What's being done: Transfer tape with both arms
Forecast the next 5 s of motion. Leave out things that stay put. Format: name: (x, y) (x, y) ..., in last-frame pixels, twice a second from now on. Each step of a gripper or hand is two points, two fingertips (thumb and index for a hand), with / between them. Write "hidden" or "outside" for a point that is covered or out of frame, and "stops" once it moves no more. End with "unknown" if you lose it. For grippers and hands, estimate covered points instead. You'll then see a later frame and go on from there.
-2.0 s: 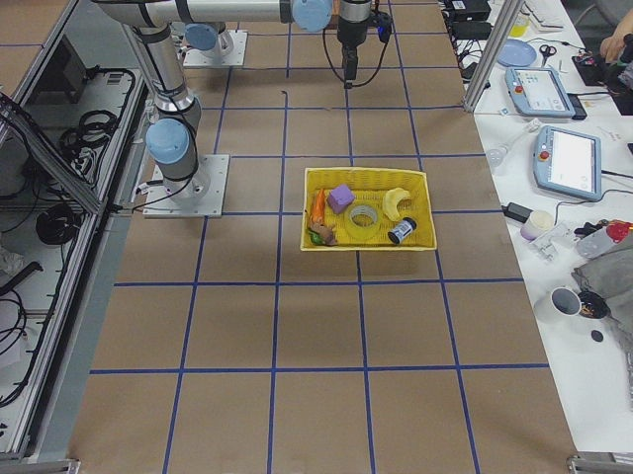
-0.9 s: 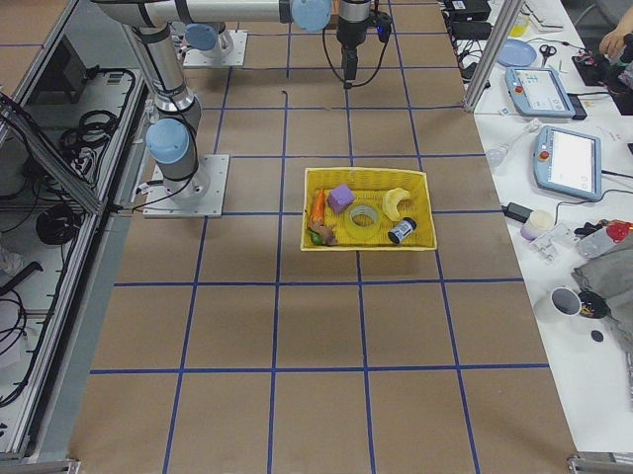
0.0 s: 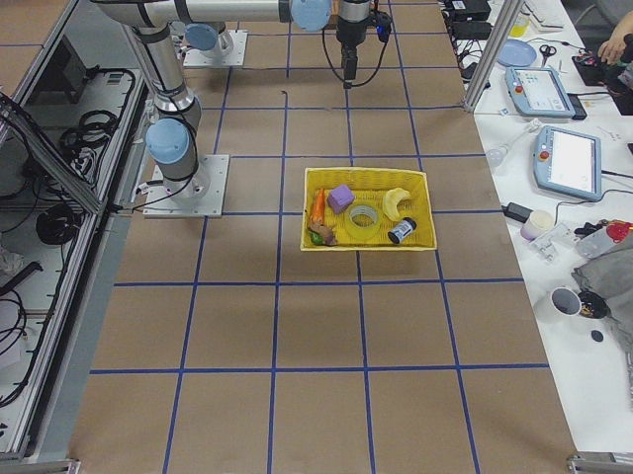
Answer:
yellow tape roll: (363, 221) (363, 221) (363, 221) (363, 221) (363, 221) (363, 221) (363, 221) (363, 221) (365, 219) (379, 191) (391, 155)
robot's right gripper: (345, 68)/(347, 87) (345, 68)/(347, 87) (346, 70)/(348, 89) (348, 75)/(352, 95) (359, 104)/(365, 125) (371, 154)/(382, 177) (372, 201)/(387, 224) (363, 219)/(375, 238) (364, 227)/(367, 232) (381, 211)/(385, 217) (401, 161)/(404, 165)

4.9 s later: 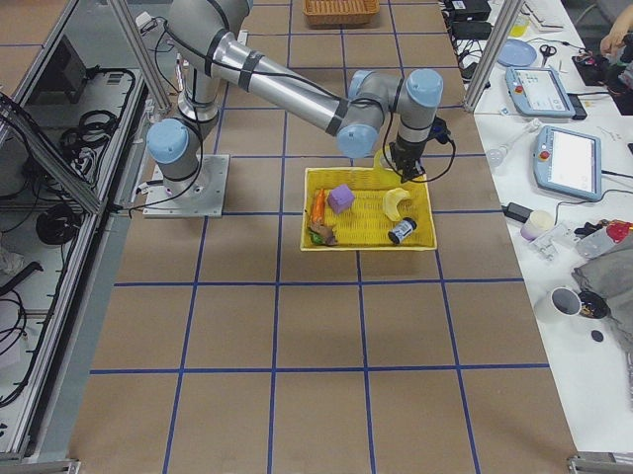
yellow tape roll: (392, 163) (389, 134) (386, 105) (381, 99) stops
human hand: (601, 50)/(607, 56) (601, 50)/(607, 56) (601, 50)/(607, 56) (601, 53)/(608, 59) (601, 53)/(608, 59) (600, 43)/(607, 48) (596, 48)/(597, 54) (590, 56)/(585, 62) stops
robot's left gripper: outside outside outside outside outside outside outside (367, 3)/(372, 12) (383, 37)/(390, 45) (384, 68)/(389, 77) (380, 81)/(384, 91)
robot's right gripper: (399, 178)/(402, 183) (396, 126)/(399, 130) (393, 107)/(394, 111) (383, 103)/(385, 107) (382, 101)/(385, 109) (385, 80)/(392, 97) (384, 62)/(389, 80) (368, 48)/(372, 66) (363, 45)/(367, 64) (360, 45)/(363, 64) (358, 45)/(360, 64)

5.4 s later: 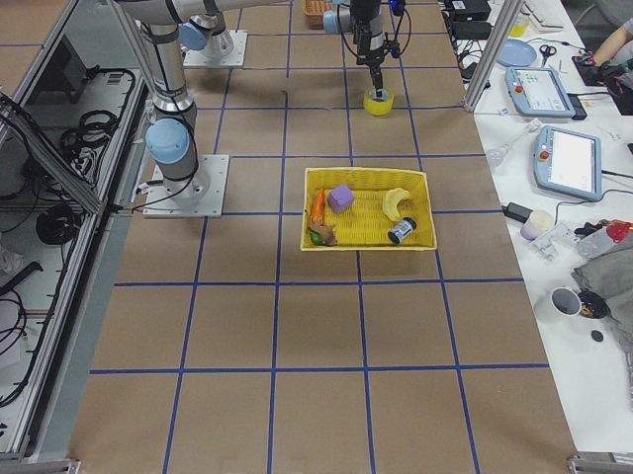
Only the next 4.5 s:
yellow tape roll: (378, 101) (378, 92) (381, 75) hidden hidden hidden (336, 7) stops
robot's left gripper: (377, 84)/(381, 93) (376, 87)/(377, 90) (382, 49)/(383, 52) outside outside outside outside outside outside outside

